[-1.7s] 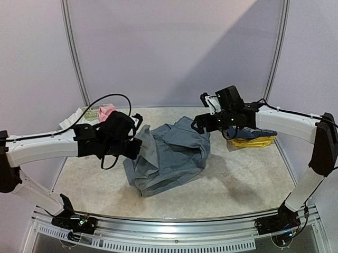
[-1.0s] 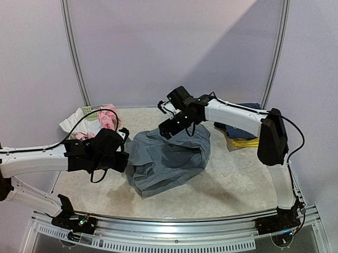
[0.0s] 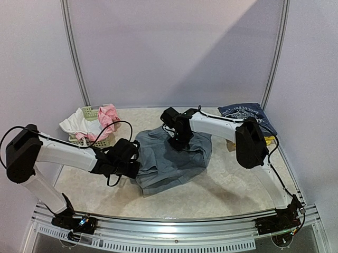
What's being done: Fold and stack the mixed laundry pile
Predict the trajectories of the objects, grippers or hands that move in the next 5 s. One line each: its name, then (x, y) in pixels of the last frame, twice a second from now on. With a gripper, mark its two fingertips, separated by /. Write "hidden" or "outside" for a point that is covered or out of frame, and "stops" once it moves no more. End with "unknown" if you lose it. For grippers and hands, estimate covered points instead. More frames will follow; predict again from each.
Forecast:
grey long-sleeved shirt: (172, 159) (179, 156) (182, 153) (177, 155) (175, 158) (175, 162) stops
robot's left gripper: (135, 168)/(135, 168) (139, 165)/(139, 165) (140, 159)/(140, 159) (127, 155)/(127, 155) (115, 151)/(115, 151) (118, 145)/(118, 145) (135, 172)/(135, 173) (172, 197)/(172, 198) (178, 192)/(179, 202) (143, 142)/(153, 149) (142, 131)/(152, 135)
robot's right gripper: (180, 145)/(181, 144) (197, 132)/(197, 132) (217, 135)/(217, 135) (227, 145)/(227, 145) (231, 162)/(231, 162) (230, 157)/(237, 158) (219, 142)/(229, 142) (217, 136)/(228, 135) (218, 139)/(229, 137) (210, 131)/(222, 129) (197, 134)/(208, 131)

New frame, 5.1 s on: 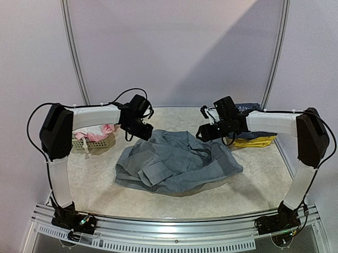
grey long-sleeved shirt: (177, 163) (177, 163) (172, 162) (165, 160) (164, 162) (164, 164) (166, 165) (167, 166) (173, 159) (174, 161) (174, 163)
robot's left gripper: (140, 133)/(150, 136) (134, 143)/(143, 147) (140, 145)/(140, 145) (131, 133)/(131, 133) (127, 143)/(127, 143) (127, 151)/(127, 151) (127, 152)/(127, 152) (126, 154)/(126, 154) (124, 152)/(124, 152) (124, 147)/(133, 150) (149, 137)/(159, 141)
robot's right gripper: (197, 137)/(207, 134) (194, 141)/(206, 138) (194, 143)/(206, 140) (194, 143)/(205, 140) (188, 135)/(199, 133) (177, 143)/(188, 140) (183, 146)/(187, 144) (192, 130)/(193, 129) (215, 119)/(216, 119) (211, 121)/(212, 121) (206, 124)/(207, 124)

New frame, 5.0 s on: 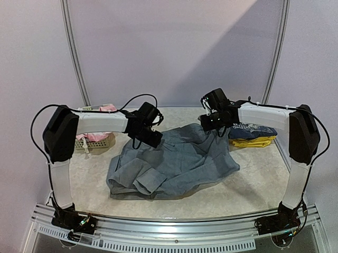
grey long-sleeved shirt: (174, 163) (174, 163) (173, 162) (171, 158) (166, 156) (158, 147) (156, 134) (161, 121) (163, 129) (163, 154) (162, 177)
robot's left gripper: (149, 138)/(160, 143) (158, 144)/(165, 148) (159, 146)/(159, 146) (149, 131)/(149, 131) (144, 131)/(144, 131) (131, 124)/(131, 124) (120, 87)/(120, 87) (106, 71)/(106, 71) (96, 63)/(96, 63) (134, 119)/(134, 119) (136, 135)/(136, 135)
robot's right gripper: (206, 124)/(207, 124) (205, 124)/(206, 124) (205, 125)/(206, 124) (208, 122)/(209, 122) (209, 117)/(210, 116) (204, 98)/(205, 98) (212, 64)/(213, 64) (228, 51)/(228, 51) (245, 47)/(245, 47) (216, 106)/(217, 106) (208, 125)/(209, 125)

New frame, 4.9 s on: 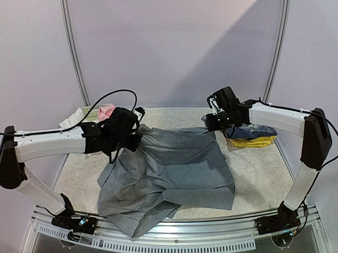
grey long-sleeved shirt: (162, 177) (162, 179) (162, 179) (162, 179) (162, 179) (161, 181) (164, 184) (168, 187) (172, 189) stops
robot's left gripper: (135, 134)/(135, 134) (138, 142)/(138, 142) (138, 145)/(138, 145) (137, 145)/(137, 145) (134, 147)/(134, 147) (130, 155)/(140, 160) (133, 168)/(143, 173) (140, 177)/(150, 182) (135, 166)/(149, 174) (129, 150)/(144, 157) (139, 138)/(152, 144)
robot's right gripper: (209, 125)/(210, 125) (205, 129)/(206, 129) (201, 129)/(208, 128) (198, 129)/(209, 127) (199, 151)/(208, 150) (203, 161)/(211, 160) (209, 168)/(218, 167) (219, 176)/(228, 176) (214, 159)/(230, 160) (205, 136)/(216, 139) (195, 134)/(207, 137)

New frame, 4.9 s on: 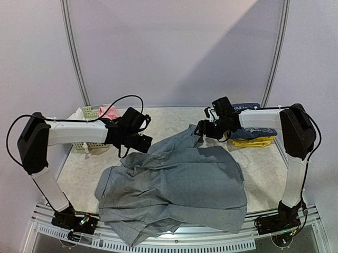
grey long-sleeved shirt: (172, 189) (172, 189) (172, 189) (172, 189) (170, 188) (169, 186) (169, 184) (168, 182) (170, 167) (166, 155) (165, 165)
robot's left gripper: (137, 140)/(150, 145) (155, 135)/(165, 140) (166, 140)/(175, 145) (173, 143)/(173, 143) (162, 119)/(162, 119) (157, 127)/(157, 127) (154, 128)/(154, 128) (141, 114)/(141, 114) (118, 83)/(118, 83) (127, 59)/(127, 59) (132, 90)/(147, 97)
robot's right gripper: (195, 133)/(207, 135) (199, 144)/(213, 146) (202, 145)/(216, 146) (204, 143)/(219, 145) (210, 144)/(225, 144) (213, 149)/(228, 147) (219, 147)/(220, 147) (217, 138)/(217, 138) (231, 106)/(231, 106) (219, 99)/(219, 99) (206, 106)/(218, 107)

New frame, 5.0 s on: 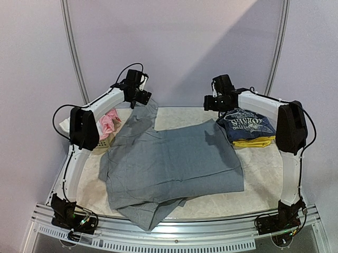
robot's left gripper: (132, 91)/(147, 98) (125, 83)/(142, 90) (121, 126)/(138, 135) (123, 151)/(138, 159) (138, 155)/(150, 160) (141, 149)/(152, 152) stops
robot's right gripper: (205, 105)/(217, 106) (199, 108)/(214, 109) (200, 129)/(219, 127) (186, 167)/(201, 156) (176, 205)/(185, 191) (173, 212)/(178, 199) (167, 208)/(173, 194) (169, 201)/(176, 185) (171, 196)/(174, 191) (173, 208)/(173, 208) (161, 210)/(161, 209)

